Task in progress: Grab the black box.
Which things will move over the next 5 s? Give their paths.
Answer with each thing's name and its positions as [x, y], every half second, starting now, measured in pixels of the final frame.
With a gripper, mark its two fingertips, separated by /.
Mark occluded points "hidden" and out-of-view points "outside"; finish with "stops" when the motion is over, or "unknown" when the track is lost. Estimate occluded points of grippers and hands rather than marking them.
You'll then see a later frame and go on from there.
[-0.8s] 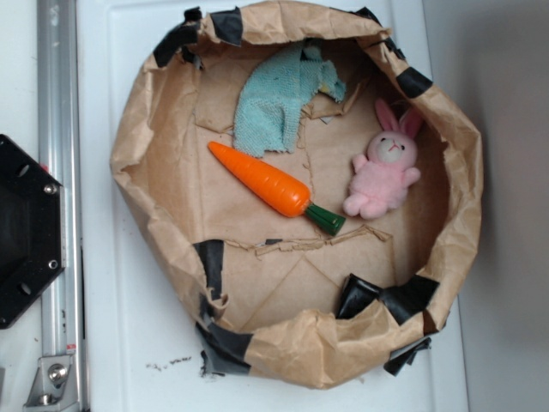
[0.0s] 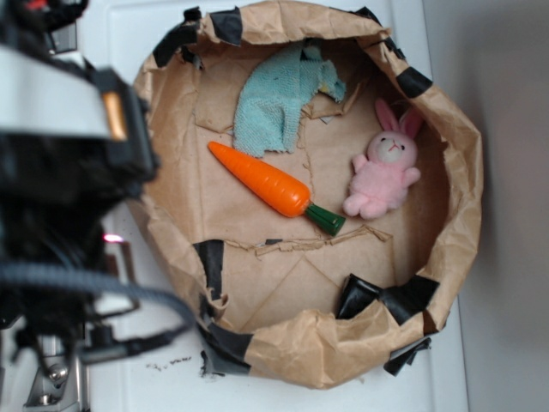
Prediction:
black robot gripper: [99, 202]/[99, 116] [195, 197]/[197, 116] [292, 193]/[296, 116] [321, 186]/[339, 116] [324, 185]/[341, 116] [325, 229]/[352, 167] [329, 278]/[359, 219] [337, 323]/[359, 262] [347, 328]/[357, 265] [353, 328]/[367, 268] [353, 324]/[376, 274]

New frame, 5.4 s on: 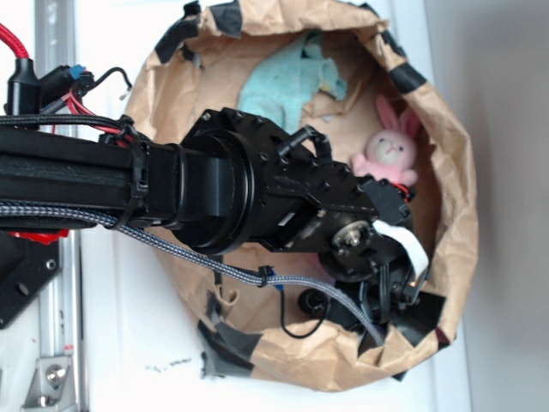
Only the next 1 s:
black box: [359, 305] [334, 263] [338, 223]
black robot gripper: [347, 320]/[373, 282] [313, 254]/[355, 263] [309, 206]/[365, 218]

